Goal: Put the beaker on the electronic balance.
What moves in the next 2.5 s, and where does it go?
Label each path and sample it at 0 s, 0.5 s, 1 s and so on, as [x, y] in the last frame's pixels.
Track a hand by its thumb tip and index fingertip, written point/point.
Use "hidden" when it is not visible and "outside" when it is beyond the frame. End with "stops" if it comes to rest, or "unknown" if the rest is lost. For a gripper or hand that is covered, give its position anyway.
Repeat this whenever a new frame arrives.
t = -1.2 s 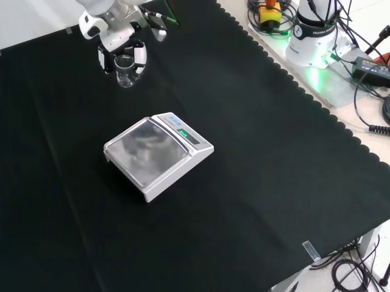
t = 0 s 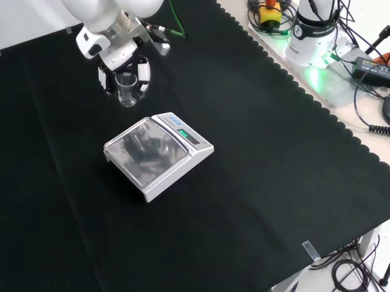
clear glass beaker: [127, 89] [129, 110] [132, 129] [141, 139] [146, 137] [146, 137]
white five-fingered robot hand: [138, 96]/[114, 96] [140, 117]/[116, 118] [143, 136]/[120, 139] [154, 150]/[127, 154] [170, 146]/[115, 156] [176, 126]/[109, 134]

